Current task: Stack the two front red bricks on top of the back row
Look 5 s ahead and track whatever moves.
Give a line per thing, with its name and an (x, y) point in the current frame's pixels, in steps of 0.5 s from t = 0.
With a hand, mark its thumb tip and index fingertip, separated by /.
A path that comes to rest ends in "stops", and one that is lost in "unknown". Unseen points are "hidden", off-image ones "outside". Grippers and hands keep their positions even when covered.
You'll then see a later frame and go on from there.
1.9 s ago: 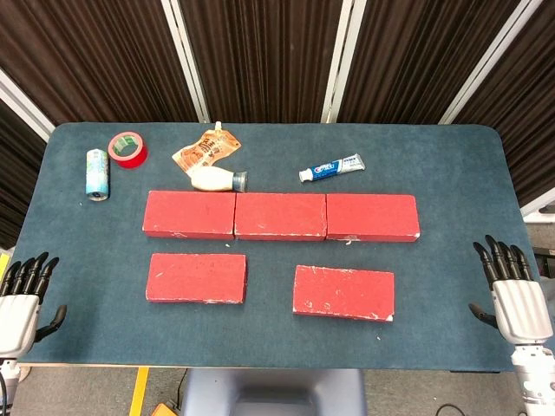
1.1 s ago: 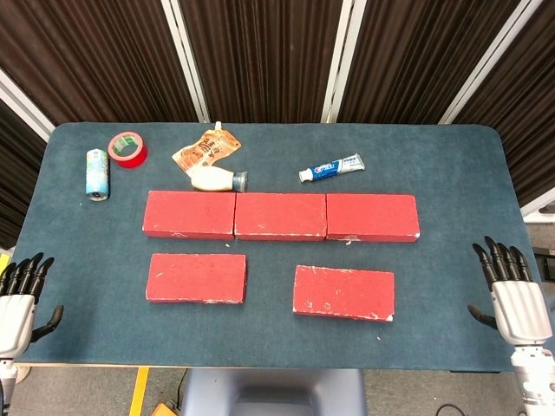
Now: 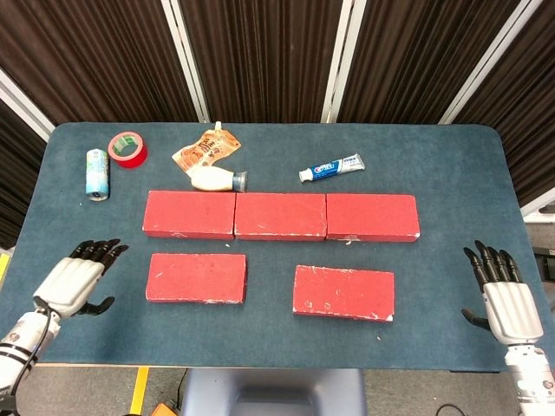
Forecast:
left robot hand: (113, 298)/(127, 247) (153, 297)/(169, 247) (166, 305)/(180, 253) (178, 308)/(189, 255) (186, 311)/(196, 255) (193, 311)/(203, 254) (198, 308)/(207, 252) (202, 307)/(209, 251) (201, 306)/(209, 251) stops

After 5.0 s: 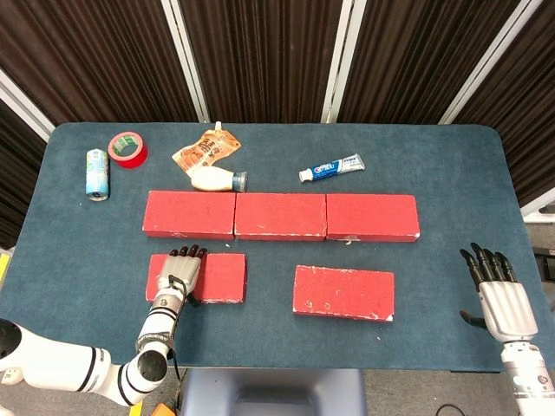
red brick: (196, 278) (193, 276) (179, 261) (203, 244) (226, 230) (227, 220) (227, 215) (229, 212) stops
left robot hand: (197, 304)/(206, 250) (195, 302)/(203, 248) (182, 289)/(190, 232) (206, 271)/(214, 216) (228, 255)/(236, 201) (229, 244)/(238, 192) (230, 239)/(236, 186) (232, 237)/(239, 184) stops

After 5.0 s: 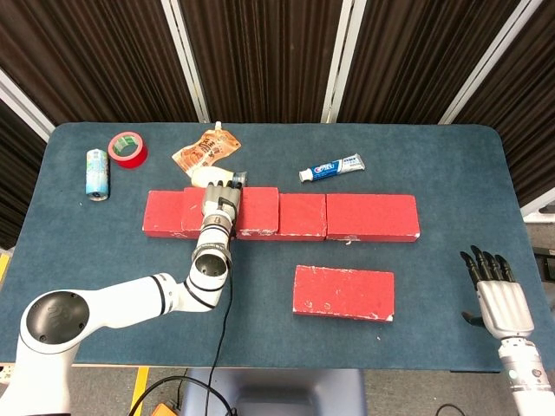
left robot hand: (234, 236)/(240, 183) (235, 235)/(241, 182) (236, 234)/(242, 181) (238, 235)/(242, 182) (243, 233)/(247, 180) (237, 226)/(242, 171) (179, 214)/(184, 158) (106, 236)/(106, 181) (63, 268)/(65, 214) (63, 272)/(67, 219) (61, 276)/(65, 223)
right robot hand: (462, 313)/(460, 252) (462, 313)/(460, 253) (462, 314)/(460, 253) (463, 314)/(461, 253) (462, 314)/(460, 253) (461, 315)/(459, 253) (458, 315)/(455, 254) (451, 317)/(448, 256) (427, 321)/(424, 259) (376, 325)/(370, 265) (354, 322)/(342, 263)

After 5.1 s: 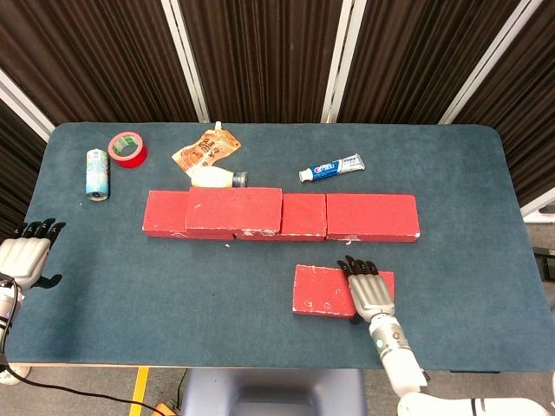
red brick: (343, 293) (343, 293) (343, 292) (348, 272) (355, 233) (359, 218) (359, 213) (351, 210) (335, 209) (329, 211) (327, 211)
left robot hand: (61, 276)/(65, 224) (55, 278)/(59, 226) (54, 279)/(57, 226) (55, 280)/(58, 228) (69, 260)/(64, 208) (77, 254)/(67, 204) (82, 252)/(71, 203) (85, 252)/(74, 203) (79, 252)/(69, 204) stops
right robot hand: (351, 321)/(338, 262) (339, 321)/(325, 263) (338, 318)/(326, 261) (345, 300)/(334, 243) (356, 261)/(335, 203) (358, 245)/(336, 189) (357, 239)/(338, 185) (348, 235)/(332, 183) (334, 234)/(321, 182) (328, 236)/(311, 183) (326, 235)/(308, 182)

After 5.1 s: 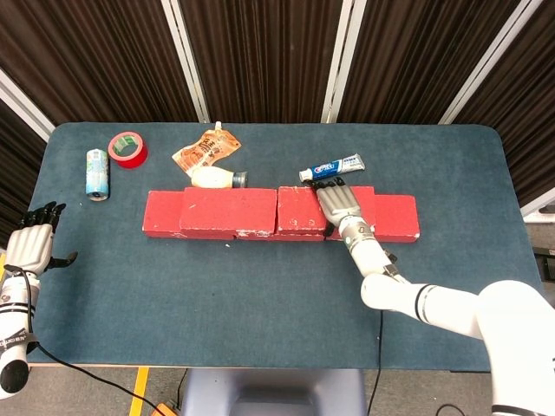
right robot hand: (325, 235)/(308, 182) (324, 236)/(307, 182) (323, 235)/(306, 182) (322, 236)/(304, 182) (322, 235)/(303, 181) (321, 233)/(303, 179) (374, 226)/(362, 168) (398, 223)/(387, 166) (400, 222)/(389, 167) (390, 220)/(379, 166) (378, 220)/(367, 166)

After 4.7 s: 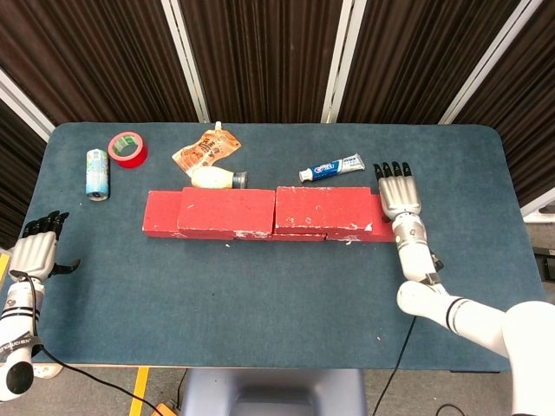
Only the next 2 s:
left robot hand: (79, 260)/(68, 213) (74, 261)/(62, 214) (72, 261)/(60, 214) (77, 258)/(68, 211) (64, 265)/(50, 218)
right robot hand: (385, 219)/(375, 165) (373, 221)/(362, 167) (371, 221)/(361, 167) (387, 219)/(381, 159) (428, 291)/(424, 230)

